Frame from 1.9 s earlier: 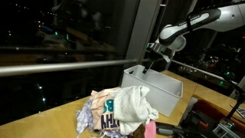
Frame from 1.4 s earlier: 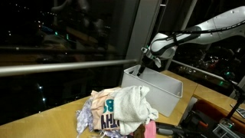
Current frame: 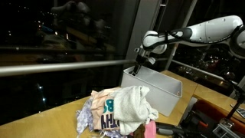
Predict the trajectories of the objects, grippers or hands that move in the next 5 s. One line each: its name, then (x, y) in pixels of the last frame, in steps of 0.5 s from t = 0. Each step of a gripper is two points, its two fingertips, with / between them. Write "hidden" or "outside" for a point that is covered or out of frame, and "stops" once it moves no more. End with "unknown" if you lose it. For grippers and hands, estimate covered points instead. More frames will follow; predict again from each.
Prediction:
red plush radish with green leaves: hidden hidden hidden hidden hidden (140, 64) (137, 56) (147, 70) (150, 82) (153, 94) (155, 106)
gripper: (136, 74)/(134, 76) (133, 80)/(130, 84) (132, 83)/(130, 87) (133, 85)/(132, 88) (136, 78)/(136, 78) (138, 62)/(138, 62) (134, 53)/(134, 53) (145, 64)/(145, 64) (154, 72)/(154, 72) (157, 76)/(157, 76) (158, 75)/(158, 79)

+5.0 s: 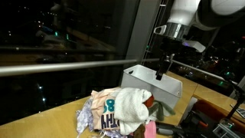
white towel: (132, 109) (132, 109) (132, 109) (132, 109) (133, 110) (142, 99) (157, 71) (174, 39) (183, 33) (182, 49) (181, 64)
gripper: (158, 75)/(158, 79) (153, 74)/(156, 82) (142, 90)/(146, 103) (131, 95)/(134, 107) (131, 100)/(132, 106) (142, 89)/(142, 90) (162, 60)/(163, 60) (183, 21)/(184, 21) (191, 24)/(192, 24) (185, 43)/(186, 43) (184, 55)/(185, 54)

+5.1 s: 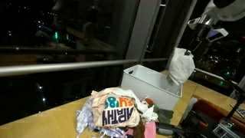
peach printed shirt: (115, 108) (115, 108) (115, 108) (115, 108) (115, 108) (115, 108) (111, 110) (112, 110) (118, 105) (133, 97) (145, 68)
thin white garment: (140, 106) (140, 106) (140, 106) (140, 106) (140, 106) (139, 106) (138, 107) (139, 108) (145, 107) (155, 104) (158, 91)
brown plush toy: (138, 129) (138, 129) (138, 129) (138, 129) (138, 129) (138, 129) (136, 129) (136, 129) (139, 126) (150, 119) (159, 91)
lavender checkered garment: (98, 118) (98, 118) (98, 118) (98, 118) (98, 118) (98, 118) (96, 119) (96, 119) (102, 115) (108, 110) (109, 108)
gripper: (185, 57)/(185, 57) (185, 59)/(188, 58) (181, 60)/(187, 60) (167, 67)/(173, 70) (149, 80)/(155, 84) (134, 92)/(138, 99) (122, 101)/(125, 108) (123, 110)/(124, 116) (129, 109)/(129, 111) (145, 102)/(145, 102) (160, 80)/(160, 80)

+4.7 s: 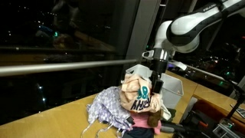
peach printed shirt: (139, 95) (149, 55) (154, 39) (157, 36) (161, 33) (162, 46) (163, 64) (161, 70) (160, 73) (162, 88) (163, 89)
thin white garment: (159, 103) (157, 85) (158, 75) (161, 69) (165, 63) (168, 68) (172, 77) (172, 80) (171, 83) (168, 90) (168, 90)
brown plush toy: (154, 116) (161, 78) (165, 62) (166, 57) (168, 52) (171, 64) (174, 82) (174, 87) (174, 89) hidden hidden
gripper: (150, 98)/(150, 98) (162, 64)/(162, 64) (163, 24)/(163, 24) (168, 9)/(168, 9) (167, 31)/(167, 31) (170, 59)/(170, 59) (171, 73)/(171, 73) (169, 74)/(169, 74) (167, 73)/(168, 74) (164, 69)/(166, 71) (162, 73)/(170, 77)

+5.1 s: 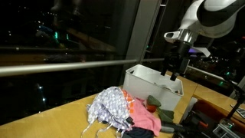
gripper: (163, 75)/(172, 80) (167, 88)/(188, 97) (160, 102)/(183, 111) (150, 102)/(167, 109) (148, 102)/(163, 109) (154, 102)/(169, 108) (155, 101)/(169, 106) (154, 100)/(168, 106) (154, 101)/(164, 106) (156, 103)/(158, 104) (156, 101)/(156, 102)

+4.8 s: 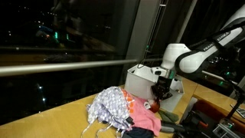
red plush radish with green leaves: (160, 110) (154, 100) (155, 62) (147, 69) (143, 77) stops
gripper: (157, 103)/(157, 103) (153, 90)/(153, 91) (157, 51)/(157, 52) (164, 47)/(166, 49) (159, 51)/(164, 56) (150, 60)/(157, 67) (138, 73)/(146, 80) (124, 82)/(130, 90) (114, 93)/(119, 101) (112, 105)/(115, 112) (116, 102)/(117, 105)

